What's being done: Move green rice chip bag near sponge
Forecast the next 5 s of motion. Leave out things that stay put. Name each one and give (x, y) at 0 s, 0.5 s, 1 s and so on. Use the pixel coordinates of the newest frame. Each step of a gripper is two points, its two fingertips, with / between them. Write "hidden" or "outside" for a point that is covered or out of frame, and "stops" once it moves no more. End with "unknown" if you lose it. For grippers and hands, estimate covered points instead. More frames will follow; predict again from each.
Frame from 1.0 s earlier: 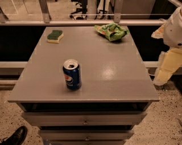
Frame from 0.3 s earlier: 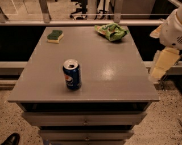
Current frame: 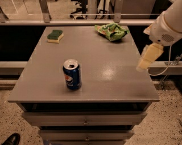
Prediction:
green rice chip bag: (112, 32) (112, 32) (112, 32) (112, 32) (112, 32) (112, 32) (110, 31) (109, 31) (108, 29) (105, 27) (103, 25)
robot gripper: (139, 69)/(144, 32) (128, 55)/(135, 27) (118, 45)/(126, 24) (115, 41)/(121, 24) (112, 41)/(117, 25) (110, 40)/(114, 26) (109, 39)/(111, 29) (108, 38)/(109, 31) (107, 35)/(108, 30) (105, 33)/(105, 28) (102, 31)/(103, 25)

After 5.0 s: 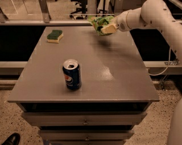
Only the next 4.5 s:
green rice chip bag: (103, 25) (93, 22) (84, 19) (77, 22) (71, 25) (67, 27) (65, 28) (64, 29) (65, 32) (65, 32)
green and yellow sponge: (55, 37) (55, 37) (55, 37) (55, 37) (55, 37) (53, 37) (51, 37) (49, 38) stops
robot gripper: (102, 31)/(103, 25) (93, 28)/(94, 23) (84, 26)/(84, 21) (76, 29)/(77, 24) (71, 31)/(71, 26) (67, 33)/(68, 28) (64, 33)/(65, 28) (62, 35)/(63, 27) (60, 40)/(63, 25) (69, 38)/(72, 24)

